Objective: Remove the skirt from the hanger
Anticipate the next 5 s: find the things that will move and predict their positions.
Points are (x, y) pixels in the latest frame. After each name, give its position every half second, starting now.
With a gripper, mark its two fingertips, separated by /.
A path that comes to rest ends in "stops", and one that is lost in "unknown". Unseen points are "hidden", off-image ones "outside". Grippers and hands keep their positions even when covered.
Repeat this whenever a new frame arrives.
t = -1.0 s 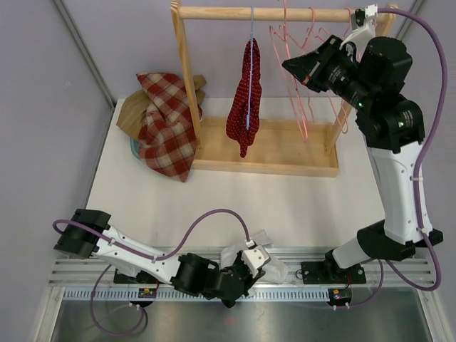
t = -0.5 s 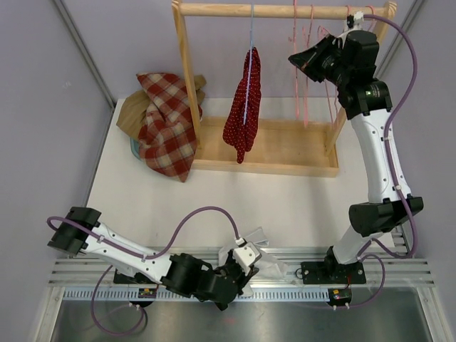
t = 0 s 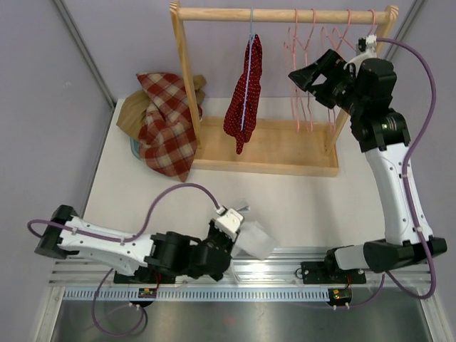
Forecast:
red polka-dot skirt: (244, 100) (244, 116) (243, 99) (245, 109) (244, 103) (246, 99) (257, 98) (266, 125) (270, 125) (262, 137) (256, 197)
white cloth garment: (251, 237) (156, 121) (158, 106) (152, 108) stops
blue hanger: (248, 76) (247, 78) (247, 73) (249, 75) (249, 74) (253, 73) (271, 75) (275, 97) (281, 99) (280, 98) (275, 74)
pink hanger: (305, 74) (311, 71) (312, 70) (313, 70) (311, 70) (307, 70) (300, 70) (305, 71) (310, 70) (305, 70) (309, 68)
pink hanger: (349, 74) (352, 71) (353, 70) (353, 70) (358, 70) (359, 70) (357, 70) (354, 71) stops
robot's left gripper: (238, 230)/(239, 230) (155, 93)/(156, 93) (156, 92)/(181, 87) (138, 144)/(165, 138) (142, 173)/(169, 169) (142, 173)/(169, 169) (154, 164)/(180, 164) (220, 152)/(240, 167) (258, 155)/(258, 155) (246, 179)/(246, 179) (244, 223)/(244, 223)
robot's right gripper: (292, 75)/(310, 88) (313, 130)/(335, 138) (312, 145)/(333, 151) (298, 90)/(317, 91) (248, 67)/(268, 70) (241, 76)/(241, 76) (259, 72)/(259, 72) (263, 103)/(263, 103) (270, 107)/(270, 107) (270, 106)/(270, 106) (265, 75)/(265, 75)

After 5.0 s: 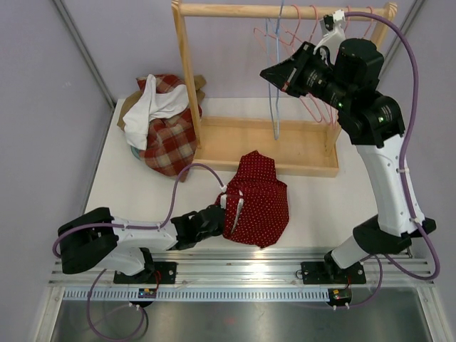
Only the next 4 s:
red polka-dot skirt: (255, 202) (255, 201) (255, 201) (256, 193) (188, 127) (162, 108) (167, 114) stops
blue hanger: (274, 73) (252, 66) (255, 68) (258, 72) (259, 73) (259, 71) (250, 76) (253, 70) (246, 71)
pink hanger: (291, 68) (293, 68) (292, 72) (294, 73) (287, 75) (289, 73) (285, 75) (287, 74) (283, 73)
pink hanger: (309, 68) (313, 68) (311, 72) (312, 73) (302, 75) stops
robot's left gripper: (244, 223)/(244, 223) (245, 222)/(245, 222) (245, 222)/(245, 222) (243, 207)/(243, 207) (160, 52)/(160, 52) (157, 42)/(157, 41) (139, 100)/(163, 94) (112, 127)/(142, 122) (132, 179)/(158, 175)
robot's right gripper: (263, 73)/(263, 73) (242, 73)/(242, 73) (248, 74)/(248, 74) (246, 82)/(247, 82) (264, 105)/(286, 110) (281, 126)/(303, 130) (295, 137)/(317, 137) (316, 165)/(337, 162) (322, 181)/(342, 181)

